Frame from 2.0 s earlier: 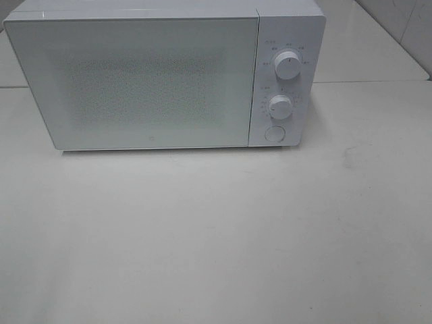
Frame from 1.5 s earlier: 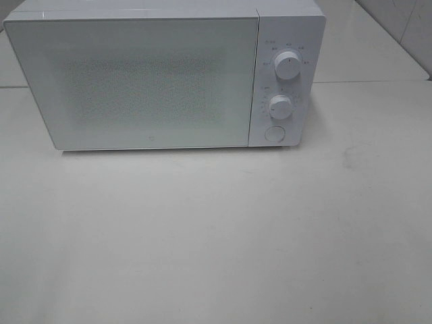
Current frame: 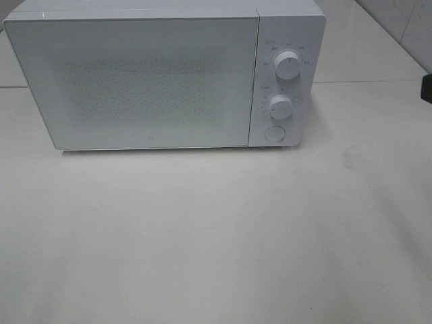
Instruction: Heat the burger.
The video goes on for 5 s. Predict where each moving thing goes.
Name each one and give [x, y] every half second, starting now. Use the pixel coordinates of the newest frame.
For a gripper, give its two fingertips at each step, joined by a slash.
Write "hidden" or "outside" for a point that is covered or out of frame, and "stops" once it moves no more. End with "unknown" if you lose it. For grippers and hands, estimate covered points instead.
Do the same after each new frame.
black robot gripper: outside [383, 63]/[389, 60] [369, 80]/[374, 76] [331, 117]/[337, 115] [296, 134]/[301, 132] [279, 128]/[283, 126] [286, 148]/[288, 153] [292, 148]/[292, 153] [287, 153]/[287, 158] [286, 143]/[286, 148] [278, 134]/[279, 139]

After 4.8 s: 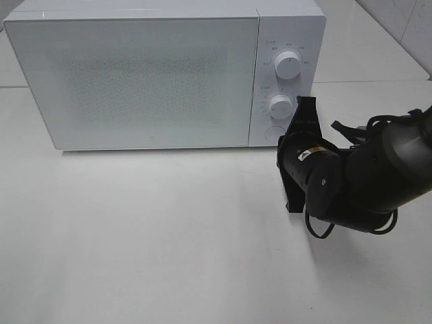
white microwave door: [140, 84] [140, 84] [140, 84] [140, 84] [140, 84] [135, 100] [107, 128] [78, 147] [57, 158] [51, 161] [51, 161]
black robot gripper: [281, 137]/[281, 142] [273, 130]/[274, 135] [275, 126]/[276, 131] [273, 127]/[273, 132] [271, 128]/[272, 133] [270, 129]/[271, 133] [269, 128]/[270, 133] [271, 127]/[271, 132] [273, 125]/[273, 129] [273, 134]/[275, 140] [252, 159]/[255, 163]

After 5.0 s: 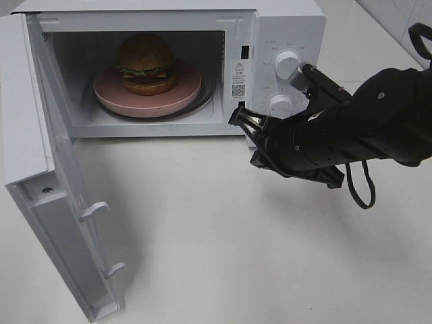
black robot gripper: [252, 159]/[255, 163] [248, 194]/[253, 199] [278, 138]/[285, 180] [260, 125]/[269, 171] [262, 116]/[279, 159] [260, 121]/[273, 167] [237, 122]/[248, 168] [212, 114]/[222, 158] [190, 106]/[198, 146] [172, 100]/[180, 139] [165, 94]/[172, 131]

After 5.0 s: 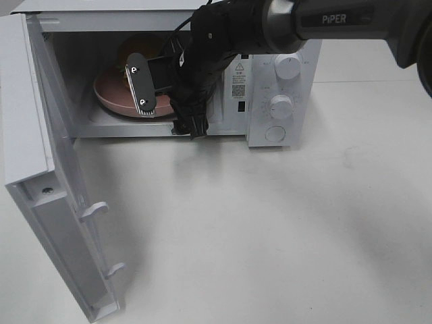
pink plate: [148, 88] [148, 88] [148, 88] [148, 88] [147, 88] [147, 88] [151, 87] [150, 88] [153, 93] [158, 97] [167, 106]
burger: [146, 65] [146, 65] [146, 65] [146, 65] [146, 65] [147, 65] [151, 63] [150, 64] [153, 67] [158, 68] [165, 76]
black robot gripper: [165, 94]/[172, 131] [159, 86]/[165, 119] [155, 91]/[161, 125] [152, 96]/[157, 131] [151, 101]/[155, 124] [150, 104]/[152, 116] [153, 103]/[155, 114] [152, 105]/[154, 116] [157, 111]/[159, 122] [167, 119]/[169, 129] [186, 130]/[188, 140]

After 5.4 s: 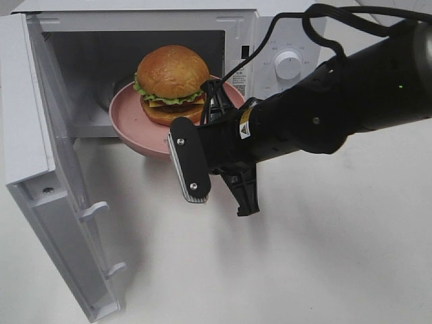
pink plate: [178, 116] [215, 131] [254, 152] [293, 173] [343, 166] [392, 159] [431, 154] hidden hidden hidden hidden
burger: [173, 85] [211, 95] [247, 111] [288, 129] hidden hidden hidden hidden hidden hidden hidden
black robot gripper: [205, 140]/[207, 151] [247, 161]/[249, 171] [285, 188]/[288, 200] [317, 223]/[323, 239] outside outside outside outside outside outside [431, 233]/[431, 245]

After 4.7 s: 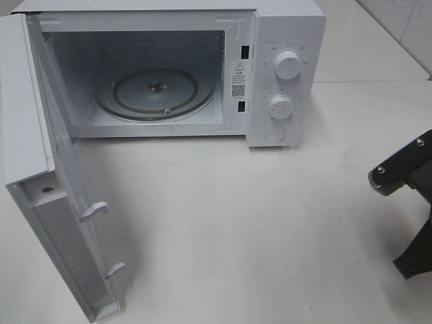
black robot gripper: [431, 226]/[431, 238] [428, 238]/[427, 250] [420, 247]/[415, 261] [418, 230]/[392, 260] [427, 243]/[406, 277] [431, 250]/[413, 287] outside outside outside outside outside

